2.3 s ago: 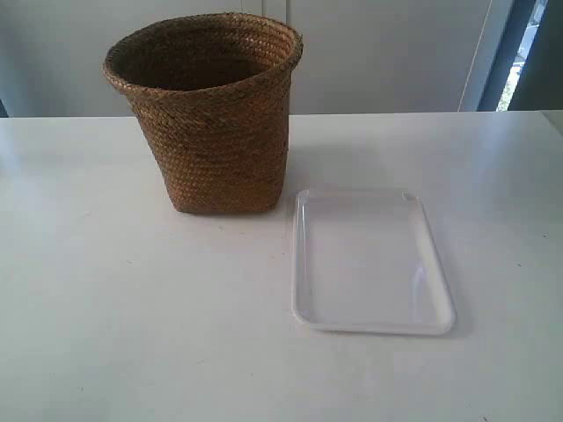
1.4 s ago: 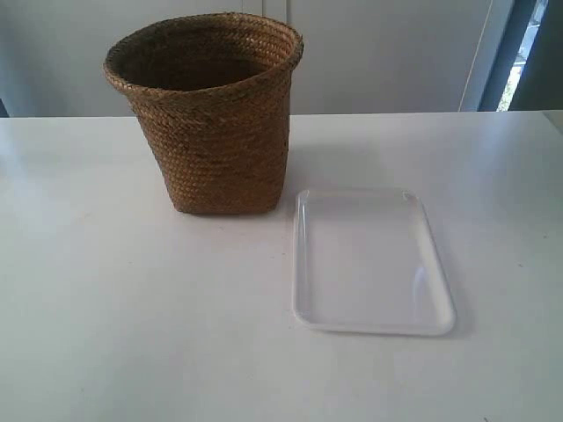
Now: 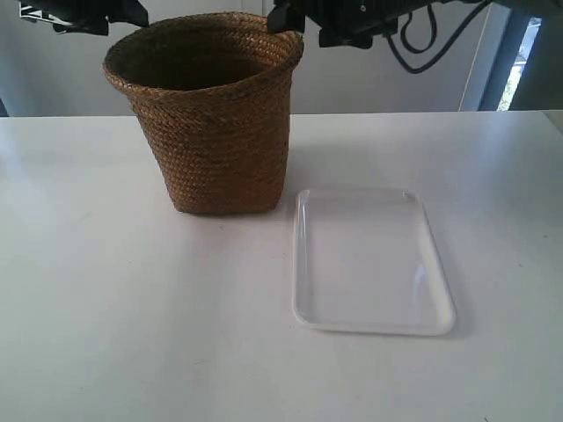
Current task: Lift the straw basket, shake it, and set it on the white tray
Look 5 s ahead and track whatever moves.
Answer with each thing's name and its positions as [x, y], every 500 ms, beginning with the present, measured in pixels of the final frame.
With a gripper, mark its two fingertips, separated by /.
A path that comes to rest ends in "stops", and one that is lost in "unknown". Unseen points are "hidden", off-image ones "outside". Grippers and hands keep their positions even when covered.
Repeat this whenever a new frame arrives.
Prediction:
woven straw basket: [209, 109] [213, 110] [215, 103] [215, 91] [216, 91] [208, 113] [207, 131] [220, 139] [230, 143] [232, 143] [239, 141]
pile of red cylinders: hidden hidden hidden hidden hidden [245, 169] [247, 170] [251, 173] [252, 181] [252, 183] [256, 186]
robot's left gripper: [110, 27]/[152, 10] [125, 66]/[164, 51] [144, 63]/[156, 58] [143, 15]/[156, 12] [114, 53]/[130, 50] [91, 60]/[111, 60] [69, 91]/[91, 96] [83, 102]/[104, 109] [86, 102]/[107, 109] [85, 102]/[106, 108] [117, 96]/[137, 101]
robot's right gripper: [268, 27]/[316, 41] [265, 62]/[306, 73] [279, 67]/[290, 72] [268, 38]/[278, 39] [300, 47]/[310, 47] [307, 75]/[319, 72] [336, 126]/[348, 120] [350, 135]/[363, 130] [378, 131]/[390, 129] [377, 132]/[390, 130] [352, 125]/[365, 122]

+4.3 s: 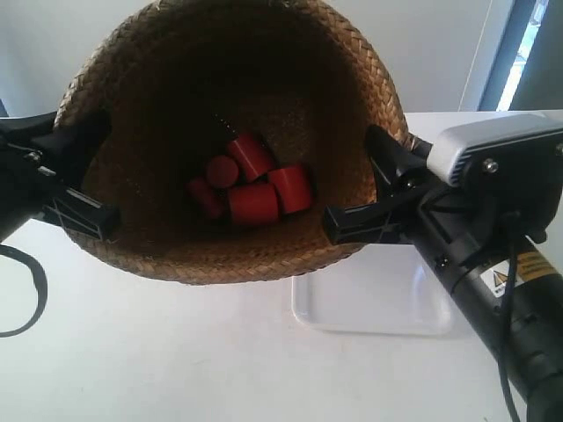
woven straw basket: [229, 143] [236, 142] [244, 140] [249, 136] [247, 122] [247, 146] [244, 138] [242, 148] [233, 157] [229, 147] [230, 156]
pile of red cylinders: [251, 181] [254, 185] [258, 189] [264, 188] [283, 170] [251, 209] [247, 196] [266, 171] [244, 211] [247, 197] [247, 214]
robot's left gripper: [85, 102]/[106, 108] [96, 102]/[116, 106] [78, 66]/[102, 71] [143, 108]/[163, 114] [76, 14]/[104, 23] [132, 88]/[153, 94] [133, 93]/[155, 98] [126, 75]/[150, 84] [133, 123]/[154, 129] [122, 106]/[144, 112] [116, 68]/[143, 77]
robot's right gripper: [377, 132]/[390, 130] [367, 133]/[380, 131] [388, 76]/[403, 74] [360, 122]/[372, 120] outside [354, 104]/[365, 101] [352, 106]/[364, 104] [347, 83]/[361, 79] [334, 140]/[345, 137] [337, 117]/[348, 115] [368, 47]/[382, 44]

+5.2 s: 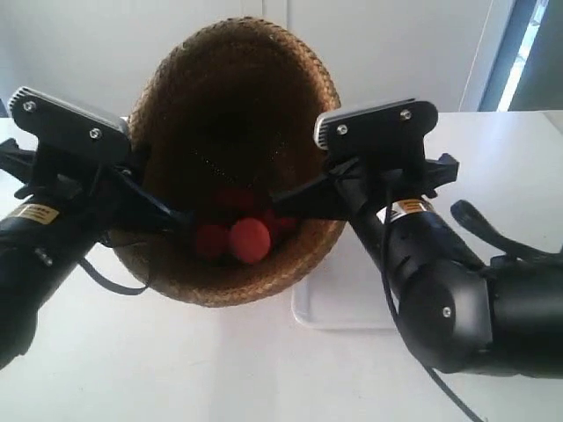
woven straw basket: [230, 164] [234, 148] [238, 164] [225, 147] [222, 143] [213, 150] [223, 167] [219, 150] [245, 127] [299, 112] [321, 115]
pile of red cylinders: [245, 226] [251, 206] [281, 185] [238, 189] [236, 197] [234, 211] [279, 182] [258, 190] [266, 205] [306, 200] [331, 199]
robot's left gripper: [134, 135]/[154, 140] [135, 113]/[155, 119] [131, 107]/[154, 115] [97, 86]/[122, 95] [81, 84]/[107, 91] [63, 92]/[88, 96] [90, 81]/[118, 90] [76, 90]/[102, 97] [101, 87]/[123, 91] [177, 87]/[194, 88] [236, 82]/[251, 82]
robot's right gripper: [326, 144]/[336, 142] [333, 108]/[343, 106] [325, 93]/[338, 90] [344, 88]/[357, 85] [347, 82]/[360, 78] [357, 112]/[370, 109] [345, 90]/[360, 85] [348, 75]/[362, 71] [384, 103]/[396, 99] [421, 85]/[433, 81] [440, 88]/[451, 82]

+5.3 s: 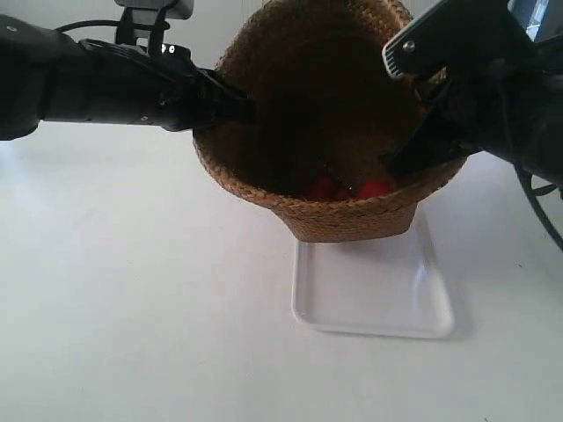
woven straw basket: [327, 119] [325, 119] [325, 121] [325, 123] [325, 122] [323, 115] [310, 112] [305, 123] [310, 129] [315, 130] [319, 130]
pile of red cylinders: [341, 201] [341, 202] [343, 204] [344, 207] [345, 205] [346, 196] [340, 190] [331, 204] [326, 214] hidden hidden
robot's left gripper: [231, 94]/[245, 94] [230, 97]/[244, 97] [233, 101]/[247, 101] [226, 116]/[241, 116] [226, 116]/[241, 116] [227, 109]/[242, 108] [226, 106]/[241, 106] [224, 111]/[238, 112] [224, 114]/[239, 114] [225, 107]/[239, 107] [221, 94]/[236, 93]
robot's right gripper: [424, 95]/[434, 87] [424, 98]/[434, 91] [425, 98]/[435, 91] [424, 99]/[433, 92] [424, 99]/[433, 92] [437, 67]/[449, 63] [382, 59]/[393, 57] [370, 76]/[380, 76] [397, 114]/[406, 115] [397, 107]/[406, 108] [400, 99]/[410, 99]

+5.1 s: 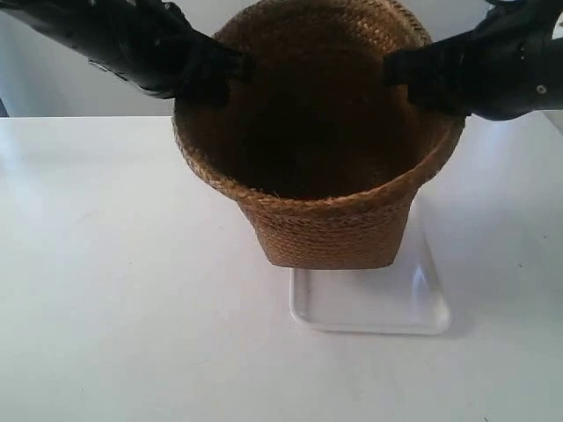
woven straw basket: [319, 130] [354, 148] [366, 160] [379, 171] [387, 178] stops
robot's left gripper: [219, 86]/[235, 85] [230, 109]/[246, 105] [250, 118]/[264, 113] [258, 126]/[285, 115] [222, 87]/[285, 71] [157, 33]/[196, 35] [131, 76]/[135, 77] [30, 136]/[34, 138] [38, 166]/[43, 169] [19, 224]/[23, 226] outside
robot's right gripper: [406, 90]/[416, 90] [470, 108]/[481, 108] [483, 141]/[494, 140] [492, 134]/[519, 131] [481, 86]/outside outside outside outside stops

